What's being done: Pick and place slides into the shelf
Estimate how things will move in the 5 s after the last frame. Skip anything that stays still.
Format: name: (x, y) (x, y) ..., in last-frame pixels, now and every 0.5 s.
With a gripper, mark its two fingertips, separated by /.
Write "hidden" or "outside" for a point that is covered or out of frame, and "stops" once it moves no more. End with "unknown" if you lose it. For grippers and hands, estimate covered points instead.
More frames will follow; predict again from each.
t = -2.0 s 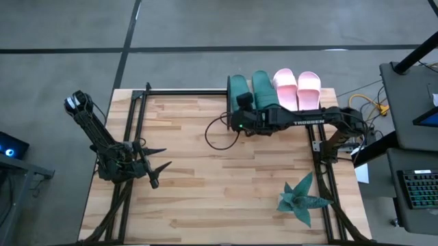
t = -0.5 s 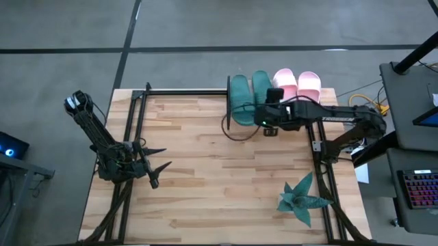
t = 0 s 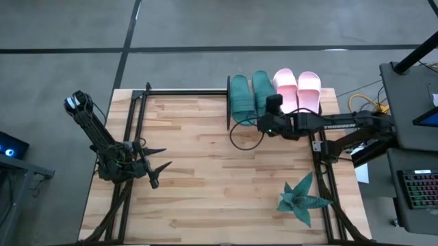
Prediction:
robot's right gripper: (266, 110)/(265, 104) (264, 106)/(264, 103) (260, 105)/(260, 105) (258, 107)/(258, 107) (260, 110)/(259, 107) (257, 111)/(257, 103) (280, 98)/(280, 92) (280, 92)/(280, 86) (278, 87)/(278, 83) stops

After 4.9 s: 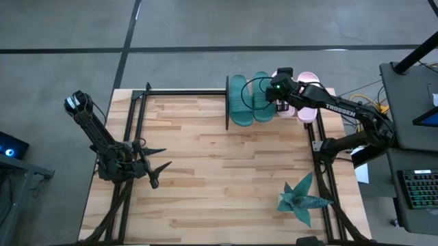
robot's right gripper: (276, 86)/(276, 86) (275, 93)/(275, 86) (277, 95)/(278, 86) (295, 98)/(296, 92) (299, 99)/(299, 90) (302, 95)/(302, 88) (301, 91)/(301, 89) (301, 88)/(301, 88) (302, 95)/(302, 95) (303, 94)/(305, 89) (303, 87)/(309, 79)

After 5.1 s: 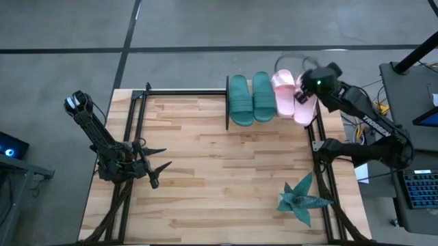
pink slide: (284, 94) (284, 94) (284, 94) (284, 94) (284, 94) (284, 94) (282, 93) (279, 92) (275, 92) stops
pink slide: (305, 100) (305, 100) (305, 100) (305, 100) (305, 99) (305, 99) (303, 99) (299, 98) (296, 98) stops
robot's right gripper: (304, 81)/(311, 74) (310, 75)/(311, 74) (314, 81)/(314, 81) (319, 90)/(319, 90) (318, 92)/(318, 92) (317, 92)/(317, 92) (310, 91)/(310, 91) (304, 95)/(304, 95) (301, 96)/(301, 96) (303, 92)/(304, 91) (294, 102)/(299, 97)

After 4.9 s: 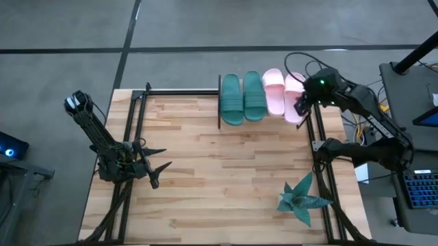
robot's right gripper: (298, 96)/(303, 92) (294, 118)/(296, 112) (286, 123)/(287, 117) (290, 129)/(290, 123) (291, 128)/(291, 122) (291, 123)/(291, 120) (292, 121)/(292, 121) (295, 120)/(295, 120) (298, 119)/(298, 119) (297, 114)/(300, 108) (294, 103)/(296, 97)

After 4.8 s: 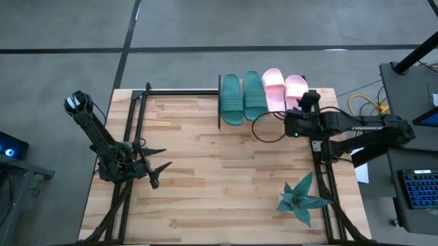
robot's right gripper: (294, 107)/(297, 100) (295, 95)/(296, 91) (296, 92)/(296, 92) (290, 89)/(290, 89) (293, 90)/(293, 90) (293, 91)/(294, 90) (293, 89)/(298, 83) (299, 81)/(300, 80) (320, 90)/(320, 90) (316, 90)/(316, 90) (315, 86)/(315, 86)

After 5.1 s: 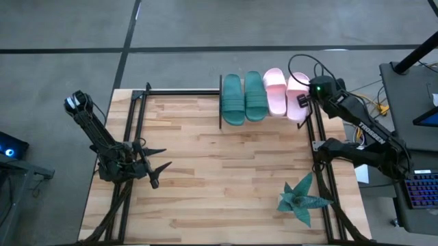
robot's right gripper: (314, 87)/(314, 87) (309, 90)/(309, 90) (305, 93)/(305, 93) (305, 92)/(307, 91) (298, 111)/(300, 103) (279, 115)/(279, 106) (274, 114)/(276, 105) (285, 130)/(286, 122) (286, 132)/(287, 125) (286, 129)/(287, 123) (286, 127)/(286, 123)

